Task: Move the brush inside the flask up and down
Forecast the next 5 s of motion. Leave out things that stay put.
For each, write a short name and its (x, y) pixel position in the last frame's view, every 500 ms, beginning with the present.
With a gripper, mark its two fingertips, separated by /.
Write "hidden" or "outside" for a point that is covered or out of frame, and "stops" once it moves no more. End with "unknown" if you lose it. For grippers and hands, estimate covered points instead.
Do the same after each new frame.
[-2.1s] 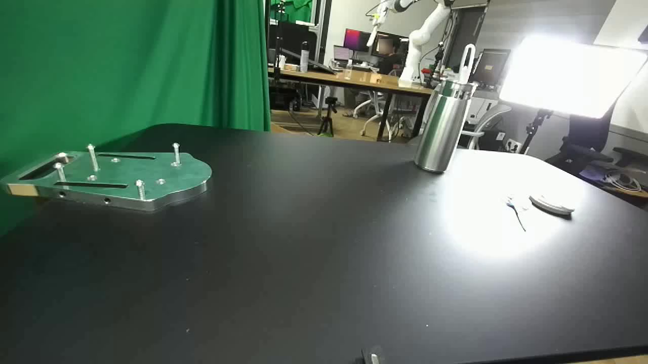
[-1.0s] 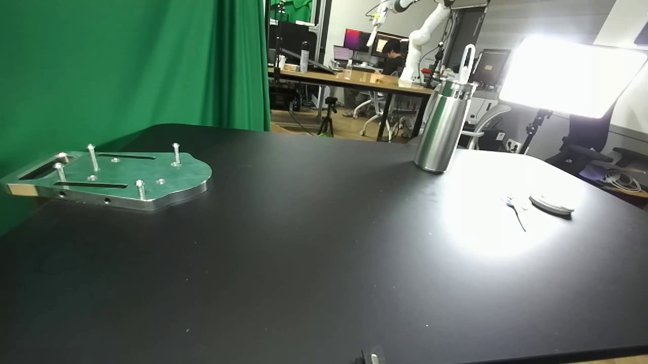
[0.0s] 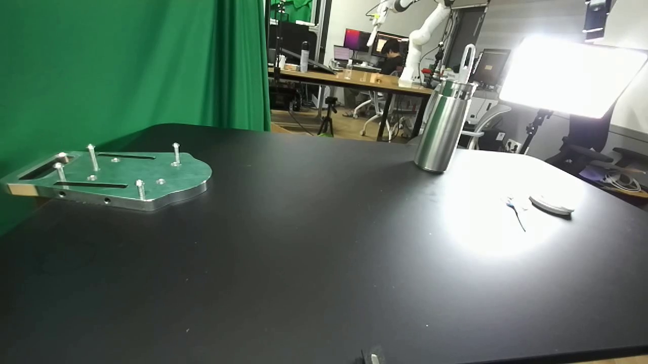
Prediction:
gripper: (591, 39)/(592, 31) (552, 39)/(561, 33) (553, 38)/(562, 31) (513, 49)/(520, 46) (473, 58)/(476, 62) (469, 67)/(471, 69) (475, 77)/(476, 77) (482, 68)/(483, 68) (487, 63)/(484, 62) (491, 63)/(475, 62) (479, 70)/(454, 67)

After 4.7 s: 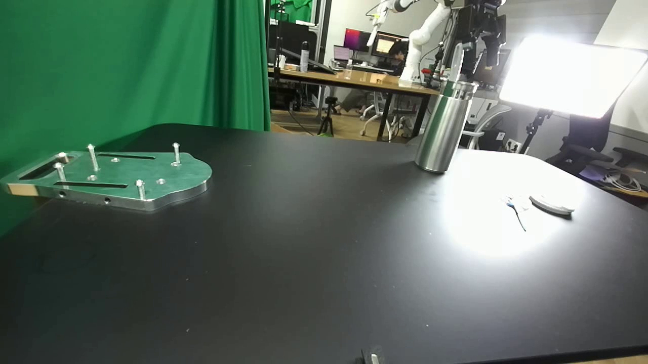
stainless steel flask: (444, 128) (444, 128) (444, 128) (444, 128) (444, 128) (445, 128) (446, 129) (446, 129) (447, 129) (452, 131) (460, 134)
white bottle brush: (450, 103) (450, 103) (450, 103) (450, 103) (452, 100) (456, 89) (460, 81) (462, 79) (464, 77) (467, 83) (470, 99)
gripper: (489, 67)/(469, 65) (474, 68)/(448, 65) (465, 68)/(446, 67) (459, 74)/(453, 74) (465, 70)/(461, 70) (478, 54)/(475, 53) (493, 28)/(491, 27) (502, 5)/(500, 4) (503, 10)/(501, 9) (493, 51)/(492, 50) (489, 79)/(487, 79)

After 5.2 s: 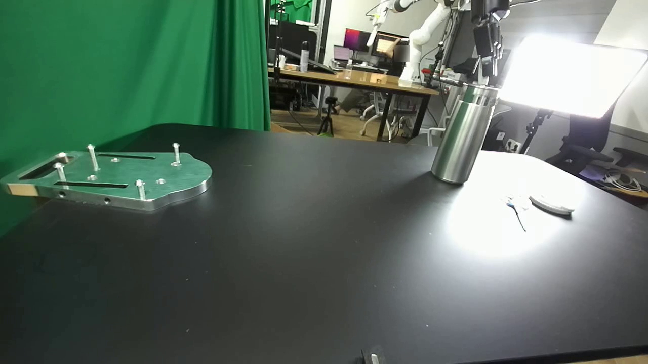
white bottle brush: (471, 105) (470, 92) (479, 73) (488, 74) (488, 85) (485, 98) (484, 105) (483, 108) (484, 101) (488, 88) (481, 92)
gripper: (489, 77)/(487, 77) (497, 46)/(496, 45) (508, 20)/(506, 19) (516, 24)/(514, 23) (518, 39)/(517, 38) (517, 54)/(516, 53) (507, 79)/(505, 79) (504, 85)/(502, 84) (511, 68)/(509, 68) (527, 33)/(526, 33) (511, 45)/(511, 45)

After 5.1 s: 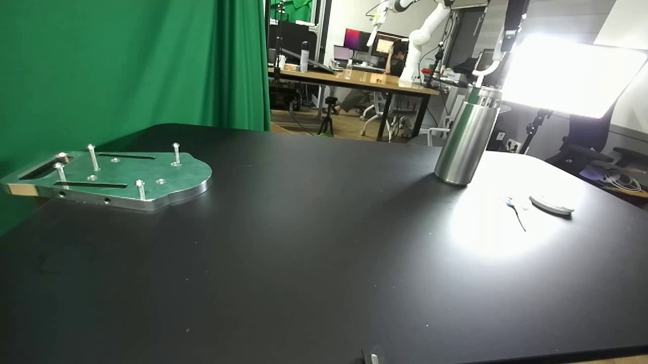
white bottle brush: (477, 96) (476, 106) (476, 108) (479, 101) (485, 82) (494, 60) (489, 74) (480, 102) (480, 110) (480, 105) (483, 85)
gripper: (506, 51)/(506, 51) (494, 78)/(494, 78) (494, 85)/(494, 85) (501, 73)/(502, 72) (523, 33)/(523, 33) (538, 4)/(538, 3) (530, 13)/(530, 13) (510, 62)/(510, 61) (502, 85)/(502, 84) (503, 76)/(503, 76) (517, 41)/(517, 40)

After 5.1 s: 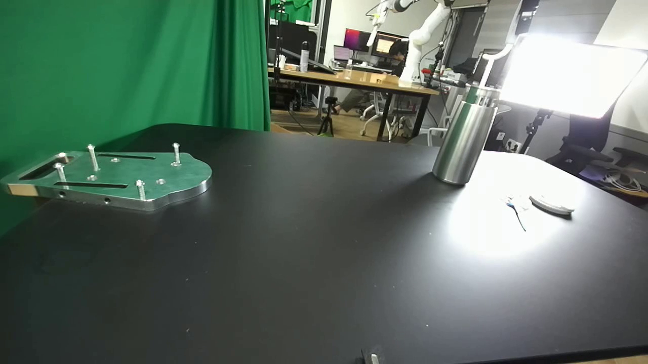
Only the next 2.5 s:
white bottle brush: (484, 82) (487, 79) (481, 99) (481, 108) stops
gripper: (519, 36)/(520, 35) (526, 25)/(527, 24) (511, 59)/(512, 58) (499, 84)/(500, 83) (499, 83)/(500, 82) (504, 78)/(507, 74)

